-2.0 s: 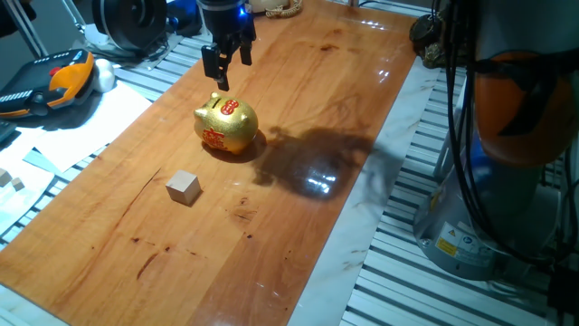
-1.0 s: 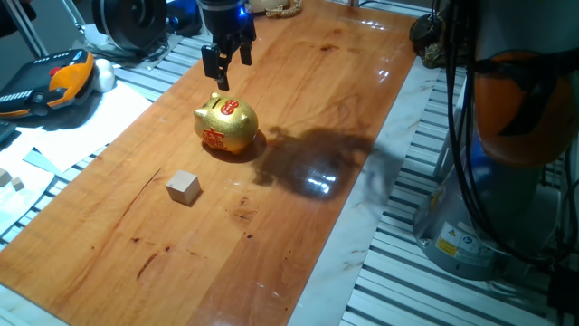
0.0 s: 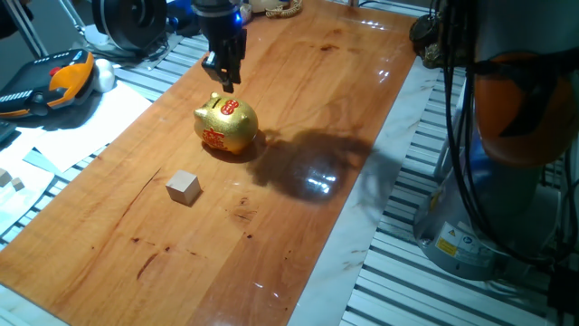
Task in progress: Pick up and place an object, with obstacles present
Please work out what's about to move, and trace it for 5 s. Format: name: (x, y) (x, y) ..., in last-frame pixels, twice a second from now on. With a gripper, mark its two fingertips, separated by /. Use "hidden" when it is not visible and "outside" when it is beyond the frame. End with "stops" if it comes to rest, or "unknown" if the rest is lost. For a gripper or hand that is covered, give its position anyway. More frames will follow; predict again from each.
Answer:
gripper: (228, 89)/(237, 79) (225, 93)/(226, 92) (213, 111)/(213, 111) (212, 138)/(212, 138) (211, 148)/(211, 148) (211, 148)/(211, 148) (211, 147)/(211, 147) (211, 148)/(211, 148) (202, 149)/(202, 149) (186, 158)/(186, 158) (179, 169)/(179, 169)

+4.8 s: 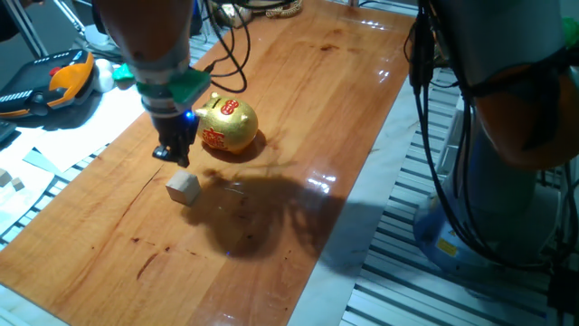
gripper: (183, 163)/(183, 163) (177, 171)/(177, 171) (172, 178)/(178, 171) (166, 182)/(184, 164) (164, 185)/(185, 163) (165, 187)/(186, 166) (167, 190)/(187, 169) (169, 192)/(189, 171) (174, 197)/(190, 179) (174, 196)/(188, 180) (174, 187)/(187, 172)

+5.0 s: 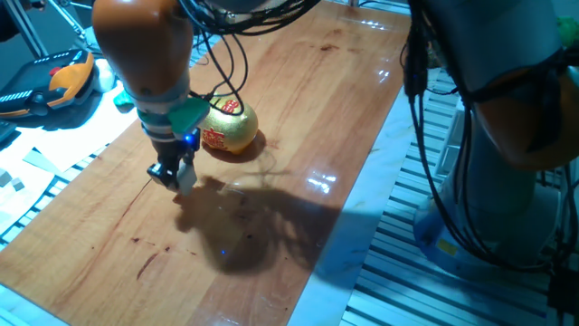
small wooden cube: (181, 177) (182, 161) (187, 151) (196, 145) (200, 143) (202, 143) (201, 127) (199, 106) (211, 92) (221, 83) (235, 79)
gripper: (173, 184)/(187, 169) (175, 168)/(189, 152) (181, 157)/(194, 141) (189, 151)/(201, 135) (197, 147)/(208, 131) (196, 147)/(209, 131) (196, 142)/(208, 126) (195, 113)/(205, 99) (208, 95)/(218, 81) (218, 86)/(227, 73) (231, 81)/(240, 69)

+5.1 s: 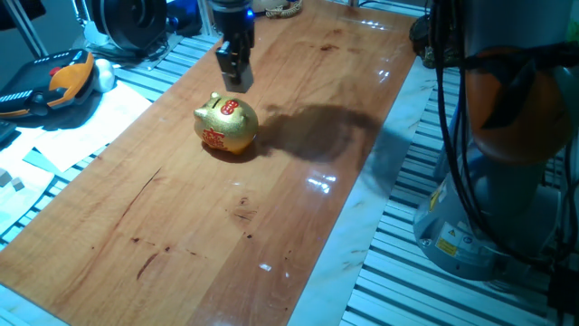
small wooden cube: (238, 78) (241, 78) (242, 78) (242, 78) (246, 74) (251, 70) (256, 66) (261, 74) (267, 81) (271, 87) (268, 89)
gripper: (234, 81)/(243, 69) (239, 81)/(248, 70) (239, 81)/(249, 70) (239, 80)/(249, 68) (243, 64)/(251, 52) (251, 66)/(259, 54) (254, 69)/(262, 58) (258, 77)/(266, 67) (264, 85)/(272, 75) (268, 91)/(277, 81) (265, 93)/(273, 83)

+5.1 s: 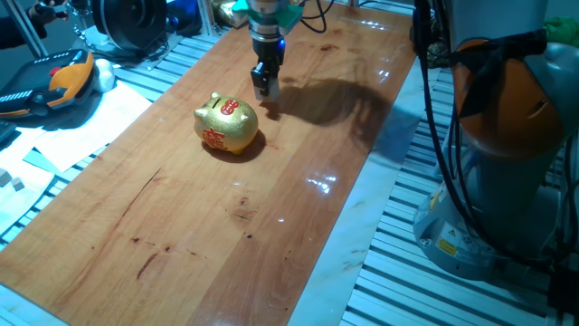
gripper: (264, 93)/(273, 83) (263, 98)/(272, 88) (263, 99)/(271, 88) (263, 100)/(271, 90) (259, 97)/(272, 82) (254, 83)/(264, 72) (250, 71)/(253, 67) (250, 58)/(250, 58) (254, 55)/(254, 55) (257, 54)/(257, 54) (259, 55)/(259, 55)

